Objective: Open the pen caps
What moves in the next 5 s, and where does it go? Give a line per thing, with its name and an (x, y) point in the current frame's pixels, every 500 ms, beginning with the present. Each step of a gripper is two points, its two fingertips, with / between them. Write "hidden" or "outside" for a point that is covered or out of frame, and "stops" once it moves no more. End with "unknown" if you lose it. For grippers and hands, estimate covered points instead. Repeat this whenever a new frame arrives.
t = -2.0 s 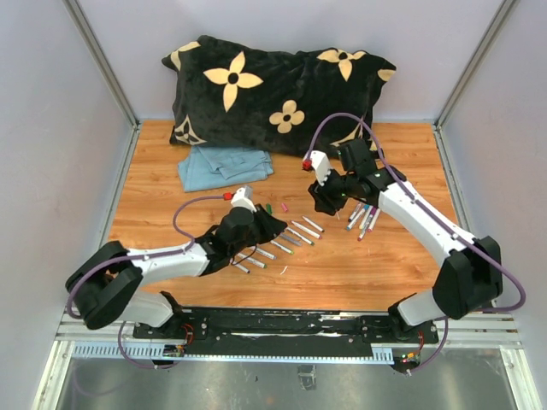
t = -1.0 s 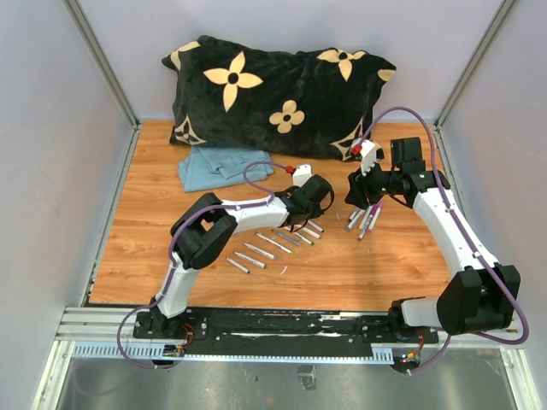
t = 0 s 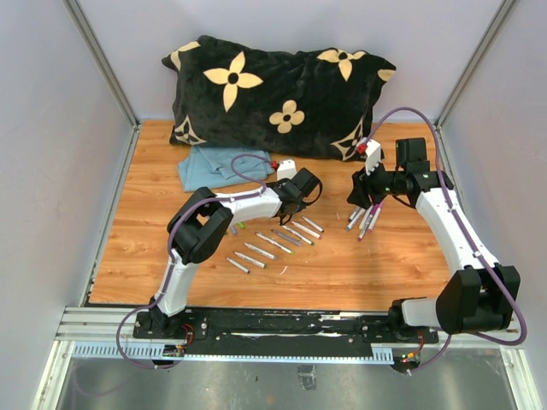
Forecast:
robot's left gripper: (289, 205)/(293, 204) (288, 204)/(295, 203) (282, 193)/(292, 192) (262, 222)/(282, 227) (256, 224)/(279, 232) stops
robot's right gripper: (348, 199)/(357, 191) (350, 199)/(358, 191) (348, 201)/(357, 193) (356, 209)/(366, 202) (364, 211)/(375, 205) (365, 214)/(376, 209) (365, 216)/(376, 212) (365, 220)/(376, 217) (369, 217)/(380, 215) (373, 220)/(379, 219) (381, 221)/(385, 220)

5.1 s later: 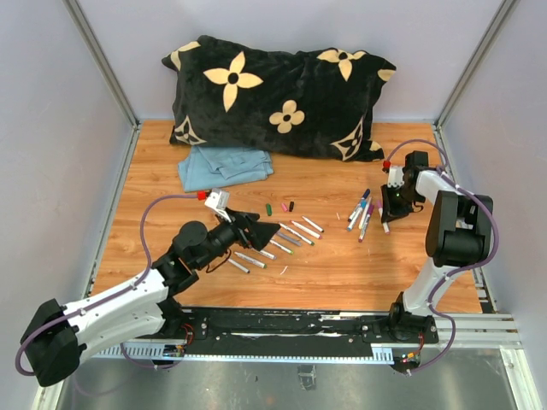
white pen with pink tip: (384, 220) (385, 220) (386, 220) (386, 220) (386, 220) (380, 211) (356, 206) (329, 213) (317, 222) (315, 224) (314, 226)
pink pen cap: (379, 205) (380, 204) (380, 204) (380, 204) (380, 204) (374, 194) (348, 188) (319, 196) (305, 205) (304, 209) (303, 213)
robot's left gripper: (258, 214)/(279, 223) (250, 154)/(269, 151) (252, 144)/(271, 137) (247, 163)/(269, 162) (253, 214)/(276, 218) (271, 219)/(286, 226) (275, 220)/(287, 227) (277, 216)/(287, 225) (280, 216)/(290, 225) (293, 207)/(304, 211) (301, 206)/(306, 207)
robot's right gripper: (383, 221)/(386, 221) (386, 222)/(390, 221) (386, 222)/(390, 221) (387, 222)/(390, 221) (387, 221)/(390, 221) (383, 212)/(386, 211) (357, 206)/(359, 205) (326, 217)/(327, 215) (317, 225)/(317, 223) (314, 228)/(314, 226) (313, 228)/(314, 226)

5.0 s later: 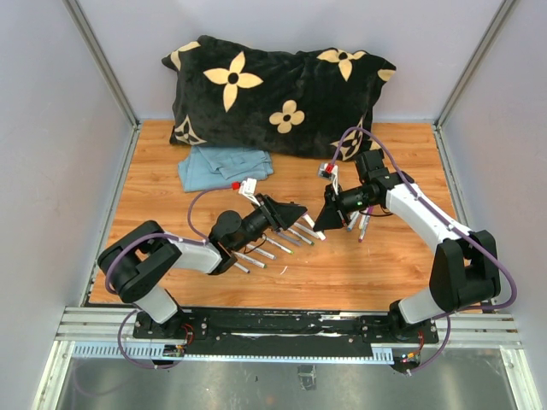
white pen with pink tip: (314, 225) (314, 226) (315, 226) (310, 229) (320, 225) (328, 221) (332, 221) (333, 222) (330, 219) (325, 218) (324, 219)
pink pen cap: (303, 213) hidden hidden (258, 173) (250, 192) (247, 210) (247, 216) (248, 217) (249, 218) (250, 218) hidden
robot's left gripper: (300, 206)/(306, 207) (305, 208)/(306, 208) (306, 207)/(307, 207) (262, 174)/(263, 174) (249, 191)/(250, 190) (244, 214)/(245, 213) (247, 217)/(248, 216) (248, 217)/(248, 217) (249, 218)/(250, 218) stops
robot's right gripper: (313, 228)/(314, 226) (313, 230)/(314, 225) (306, 231)/(306, 229) (301, 233)/(301, 232) (313, 229)/(314, 227) (324, 223)/(326, 221) (328, 224)/(330, 222) (329, 227)/(331, 226) (325, 222)/(327, 221) (322, 219)/(325, 216) (321, 219)/(326, 215)

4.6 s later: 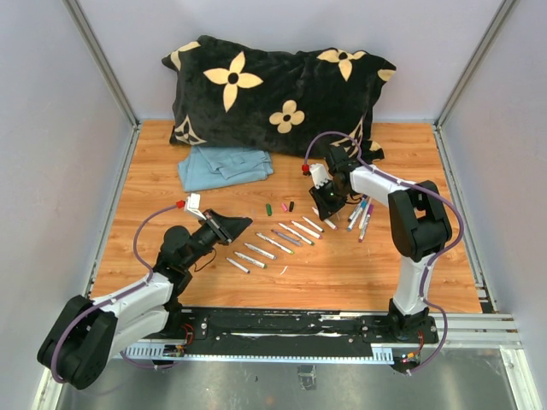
pink pen cap: (250, 219) hidden hidden hidden hidden hidden hidden hidden (301, 199) stops
robot's left gripper: (250, 219)/(250, 219) (252, 223)/(253, 223) (275, 227)/(276, 227) (299, 217)/(300, 217) (313, 200)/(315, 199) (304, 201)/(306, 201) (299, 199)/(303, 198) (294, 198)/(304, 196) (282, 216)/(290, 216) (271, 222)/(285, 227) (261, 224)/(278, 231)
robot's right gripper: (322, 219)/(325, 216) (321, 216)/(326, 212) (321, 211)/(329, 203) (336, 199)/(344, 191) (342, 198)/(351, 191) (347, 197)/(355, 191) (344, 201)/(353, 196) (345, 203)/(354, 197) (352, 208)/(361, 201) (362, 216)/(372, 211) (366, 218)/(376, 214)

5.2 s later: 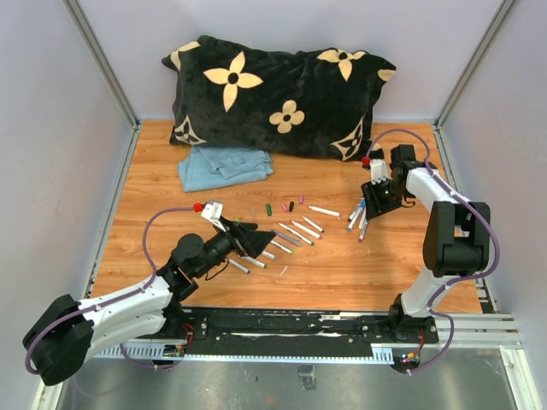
white pen with purple cap: (366, 223) (366, 223) (366, 223) (366, 223) (371, 224) (379, 222) (382, 223) stops
robot's right gripper: (367, 218)/(377, 214) (368, 220)/(376, 217) (367, 224)/(373, 222) (365, 224)/(371, 222) (366, 225)/(371, 224) (379, 225)/(382, 224) (382, 226)/(385, 225) (385, 226)/(387, 226) stops

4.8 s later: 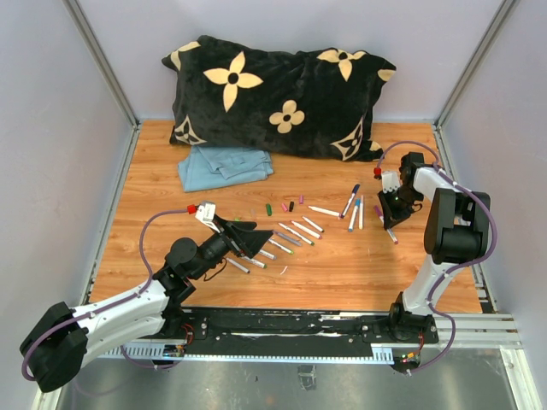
white pen with purple cap: (385, 225) (385, 225) (385, 225) (384, 225) (383, 223) (381, 218) (377, 212) (373, 206) (357, 207) (340, 208) (328, 208)
robot's left gripper: (255, 223)/(271, 230) (255, 223)/(271, 230) (255, 223)/(271, 230) (255, 223)/(271, 230) (257, 224)/(273, 230) (261, 226)/(275, 232) (263, 226)/(277, 233) (265, 227)/(278, 233) (269, 228)/(279, 234) (270, 226)/(280, 235) (267, 215)/(276, 230)
robot's right gripper: (387, 228)/(389, 227) (387, 228)/(389, 227) (385, 228)/(387, 227) (383, 228)/(387, 227) (383, 227)/(385, 226) (384, 220)/(386, 219) (381, 215)/(383, 214) (374, 210)/(376, 209) (358, 207)/(360, 206) (337, 211)/(338, 210) (328, 213)/(329, 211)

